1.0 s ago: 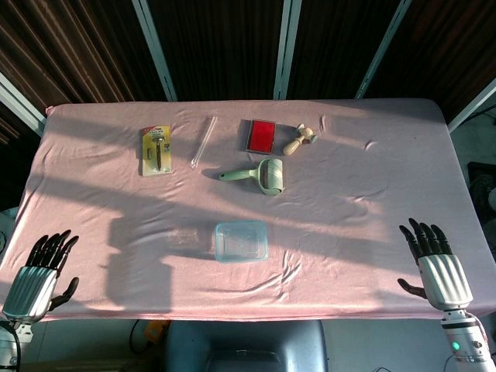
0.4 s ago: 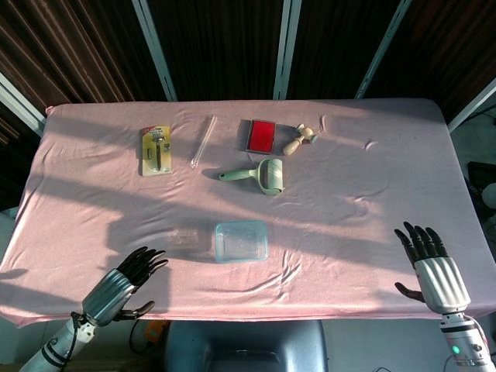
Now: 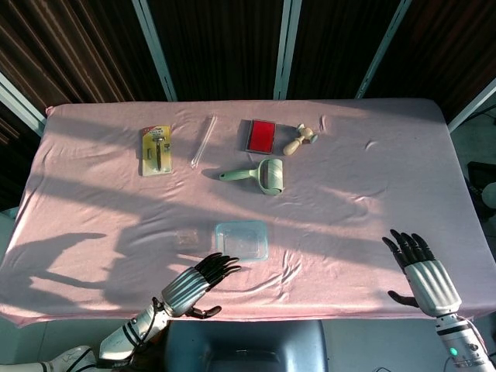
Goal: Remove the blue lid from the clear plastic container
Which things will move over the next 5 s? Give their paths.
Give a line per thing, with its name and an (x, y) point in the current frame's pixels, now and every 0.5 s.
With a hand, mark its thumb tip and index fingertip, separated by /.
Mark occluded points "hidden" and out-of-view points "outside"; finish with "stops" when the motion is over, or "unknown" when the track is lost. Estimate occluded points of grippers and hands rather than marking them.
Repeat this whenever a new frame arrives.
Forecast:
blue plastic lid: (241, 241) (241, 241) (241, 241) (242, 239) (245, 240) (249, 242) (254, 248) stops
clear plastic container: (241, 241) (241, 241) (241, 241) (242, 239) (245, 240) (249, 242) (253, 248) stops
left robot hand: (220, 308)/(240, 267) (240, 273)/(257, 235) (240, 265)/(256, 227) (238, 262)/(251, 222) (243, 261)/(253, 220) (247, 264)/(256, 223) (249, 270)/(261, 229) stops
right robot hand: (389, 292)/(383, 239) (395, 292)/(391, 238) (400, 291)/(397, 236) (396, 293)/(391, 238) (371, 296)/(358, 247) (313, 292)/(297, 268) (280, 277)/(268, 262) (277, 273)/(267, 260) stops

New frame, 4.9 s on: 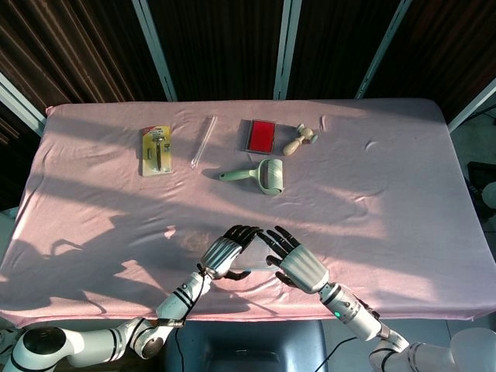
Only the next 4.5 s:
blue plastic lid: (255, 250) (255, 250) (256, 250) (258, 250) (262, 248) (276, 235) (320, 226) (325, 236) stops
clear plastic container: (254, 250) (254, 250) (254, 250) (255, 251) (255, 246) (257, 238) stops
left robot hand: (250, 272)/(262, 230) (250, 272)/(261, 230) (250, 273)/(260, 231) (251, 276)/(260, 235) (252, 272)/(260, 230) (237, 252)/(246, 212) (219, 239)/(226, 200) (214, 245)/(222, 206) (151, 273)/(160, 233) (114, 289)/(123, 249)
right robot hand: (276, 274)/(268, 262) (275, 272)/(267, 260) (273, 270)/(266, 258) (268, 267)/(265, 260) (269, 265)/(268, 259) (286, 254)/(286, 248) (315, 237)/(317, 231) (320, 245)/(304, 217) (382, 271)/(377, 226) (419, 286)/(421, 232)

